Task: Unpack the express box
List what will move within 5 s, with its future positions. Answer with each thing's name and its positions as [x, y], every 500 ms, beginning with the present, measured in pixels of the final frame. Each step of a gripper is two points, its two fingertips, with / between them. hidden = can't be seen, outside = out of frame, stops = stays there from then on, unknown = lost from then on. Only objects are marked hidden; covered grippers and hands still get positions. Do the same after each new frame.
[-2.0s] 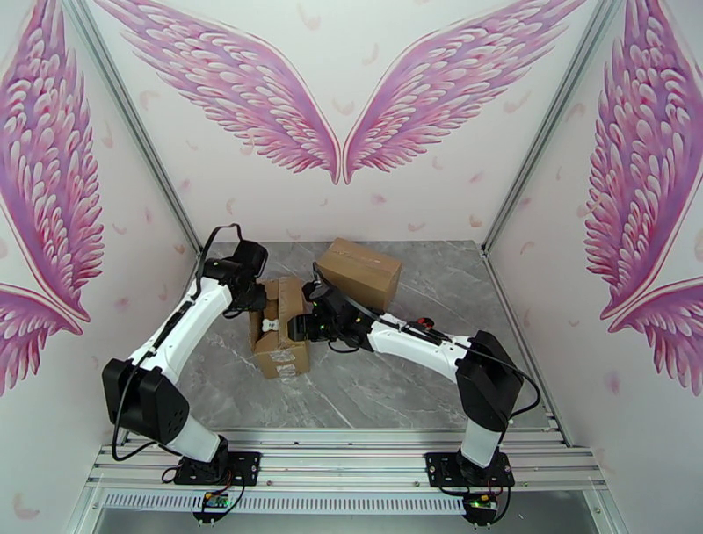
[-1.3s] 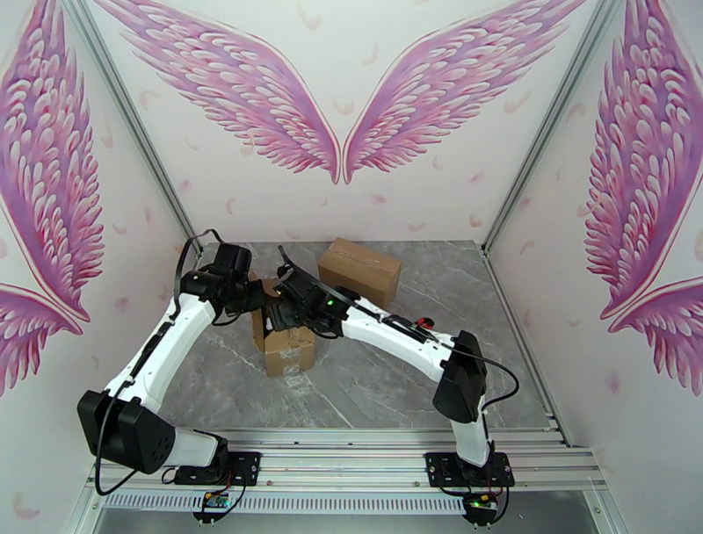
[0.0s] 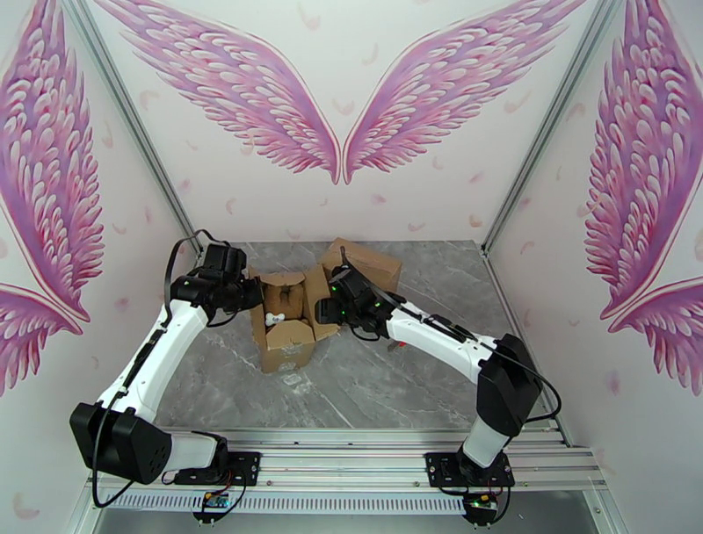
open cardboard box: [289, 319] [292, 314] [300, 311] [302, 312] [304, 312] [306, 313] [308, 315] [310, 317] [312, 320] [306, 320] [283, 315]
brown teddy bear: [285, 314] [290, 310] [298, 308] [301, 308] [304, 308] [306, 309] [308, 309] [308, 308] [306, 305] [304, 298] [318, 267]
left gripper: [260, 301]/[263, 298] [269, 299]/[271, 296] [278, 297]/[280, 293] [280, 297]/[283, 293] [283, 297]/[285, 293] [286, 297]/[288, 293] [286, 297]/[288, 294] [286, 299]/[288, 295] [285, 301]/[287, 298] [281, 301]/[283, 298] [261, 294]/[264, 291]
right gripper: [315, 319]/[314, 314] [298, 299]/[297, 293] [286, 318]/[283, 304] [289, 319]/[287, 304] [292, 320]/[291, 304] [295, 322]/[295, 304] [298, 320]/[298, 307] [301, 318]/[300, 309] [303, 315]/[302, 306] [304, 302]/[304, 293] [322, 270]/[323, 260]

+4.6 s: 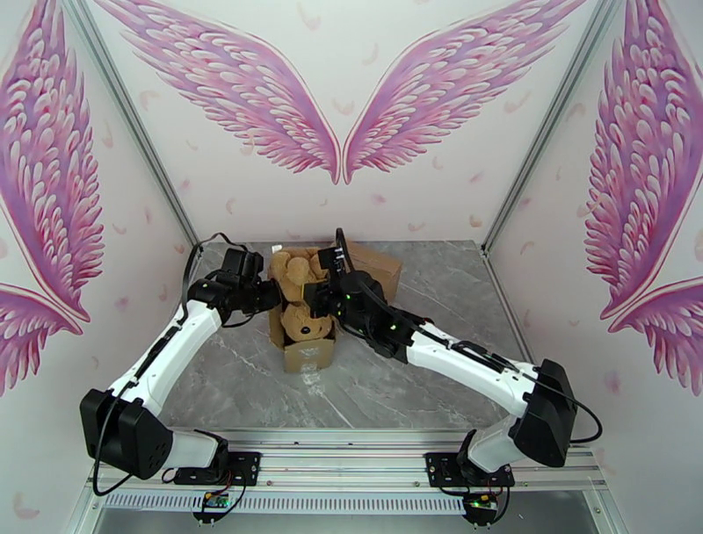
open cardboard box: [302, 320] [279, 314] [256, 309] [241, 310] [236, 311] stops
brown teddy bear: [303, 296] [322, 260] [328, 263] [312, 308] [298, 315] stops
taped cardboard box: [359, 277] [359, 277] [359, 277] [359, 277] [359, 277] [359, 277] [360, 277] [358, 281] [354, 286] [355, 291] [362, 304]
left gripper: [279, 301]/[281, 298] [257, 293]/[259, 290] [237, 288]/[239, 285] [225, 288]/[228, 285] [226, 288]/[227, 274] [276, 273]/[270, 257] [333, 274]/[326, 258] [348, 277]/[341, 263] [352, 280]/[346, 267] [356, 286]/[351, 272] [361, 304]/[359, 288]
right gripper: [304, 298]/[304, 288] [326, 263]/[328, 253] [332, 264]/[334, 254] [310, 302]/[310, 294] [286, 312]/[286, 295] [312, 274]/[311, 256] [357, 261]/[356, 245] [367, 270]/[367, 255] [368, 283]/[368, 268] [368, 300]/[368, 285] [373, 318]/[374, 303]

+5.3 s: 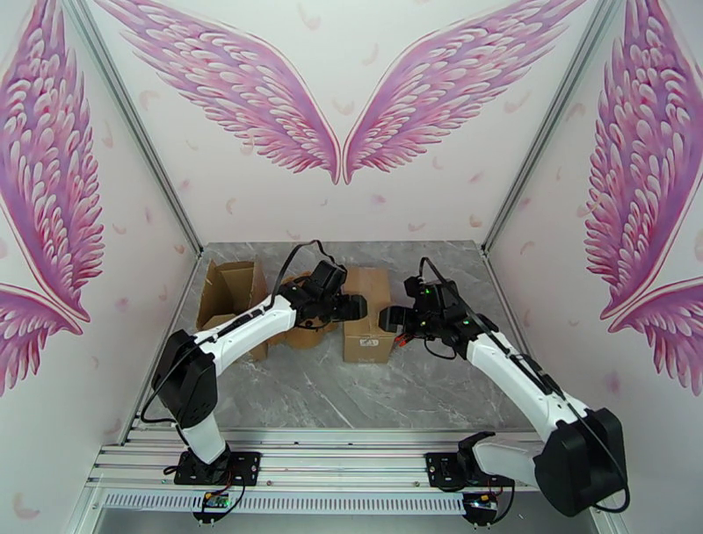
red and black utility knife: [411, 333] [411, 333] [411, 333] [411, 333] [411, 333] [412, 334] [412, 333] [422, 305] [423, 294] [420, 289] [416, 285]
left gripper: [366, 319]/[366, 302] [362, 315]/[362, 299] [358, 311]/[358, 296] [354, 307]/[354, 292] [354, 307]/[354, 292] [352, 308]/[352, 294] [350, 311]/[350, 297] [380, 311]/[385, 295] [404, 313]/[412, 296] [409, 309]/[415, 297] [409, 303]/[413, 298]
right gripper: [379, 327]/[380, 312] [390, 331]/[387, 317] [400, 335]/[395, 322] [411, 338]/[402, 326] [414, 335]/[406, 327] [415, 334]/[408, 329] [415, 333]/[409, 329] [425, 303]/[420, 299] [425, 293]/[419, 289] [422, 289]/[416, 284] [418, 285]/[413, 280]

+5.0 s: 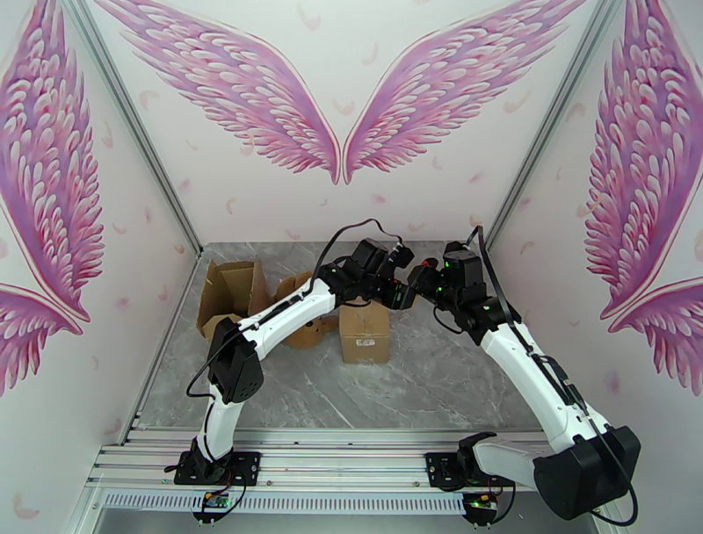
red and black utility knife: [416, 285] [405, 280] [401, 276] [402, 271] [408, 279] [410, 280] [413, 282] [429, 284] [429, 299] [413, 289] [395, 272]
left gripper: [409, 303]/[413, 298] [398, 299]/[401, 294] [392, 295]/[395, 290] [391, 293]/[394, 287] [398, 297]/[401, 291] [399, 298]/[402, 292] [392, 304]/[397, 296] [355, 310]/[359, 297] [361, 329]/[366, 316] [360, 315]/[363, 304] [353, 290]/[355, 283]
right gripper: [418, 285]/[413, 280] [404, 285]/[401, 270] [397, 285]/[396, 268] [398, 282]/[395, 268] [400, 280]/[396, 266] [398, 280]/[394, 267] [400, 278]/[397, 271] [418, 280]/[417, 273] [424, 298]/[421, 292] [410, 290]/[406, 285] [392, 274]/[388, 270]

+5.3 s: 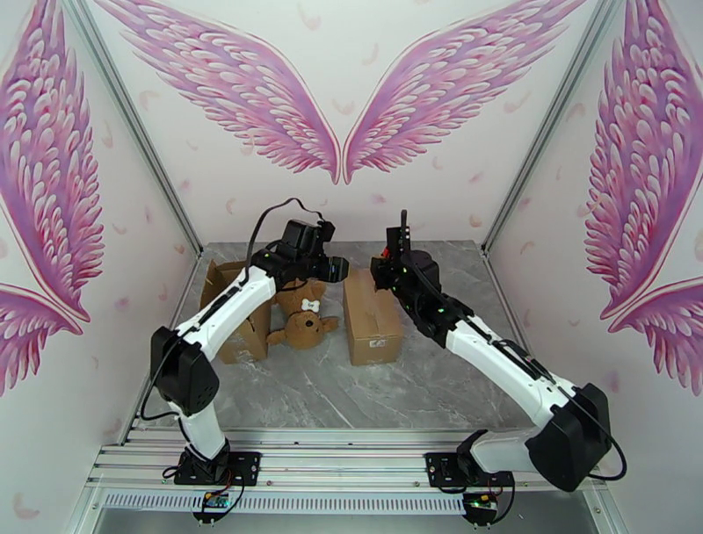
red and black utility knife: [383, 261] [365, 261] [360, 258] [355, 261] [356, 257] [355, 259] [356, 259] [359, 261] [362, 262] stops
left gripper: [349, 276]/[350, 270] [355, 283]/[356, 279] [357, 286]/[358, 281] [356, 287]/[357, 282] [356, 288]/[357, 284] [356, 288]/[357, 284] [356, 288]/[357, 284] [356, 289]/[357, 284] [357, 289]/[358, 285] stops
right gripper: [381, 265]/[377, 261] [364, 258]/[359, 257] [359, 256]/[355, 255] [354, 257]/[349, 256] [355, 254]/[350, 253] [354, 256]/[349, 255] [355, 256]/[350, 255] [358, 256]/[353, 255] stops

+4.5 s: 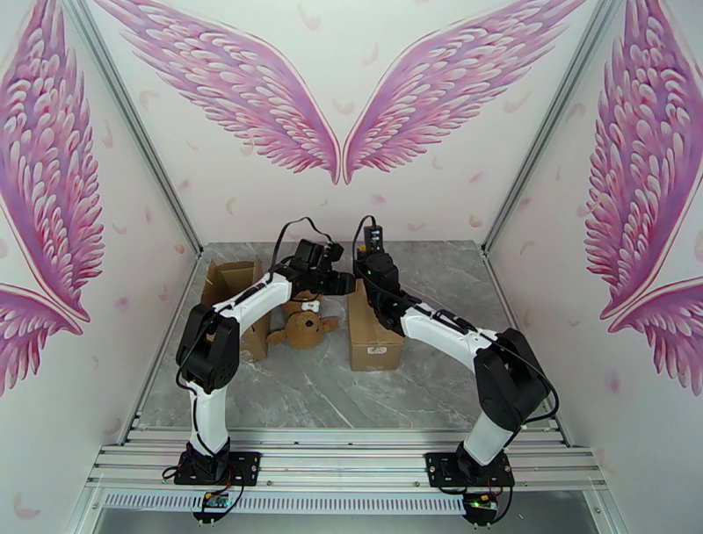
taped cardboard box: [375, 321] [373, 325] [372, 329] [371, 332] [371, 334] stops
red and black utility knife: [365, 264] [363, 266] [361, 269] [359, 272] [359, 276] [361, 282] [365, 291] [370, 299] [375, 308] [381, 317] [387, 323]
right gripper: [364, 257]/[359, 256] [360, 259]/[356, 258] [357, 260]/[353, 260] [355, 262]/[351, 262] [356, 265]/[351, 265] [357, 270]/[353, 270] [360, 277]/[356, 277] [364, 285]/[360, 285] [369, 294]/[365, 294] [375, 304]/[371, 304] [381, 311]/[377, 311]

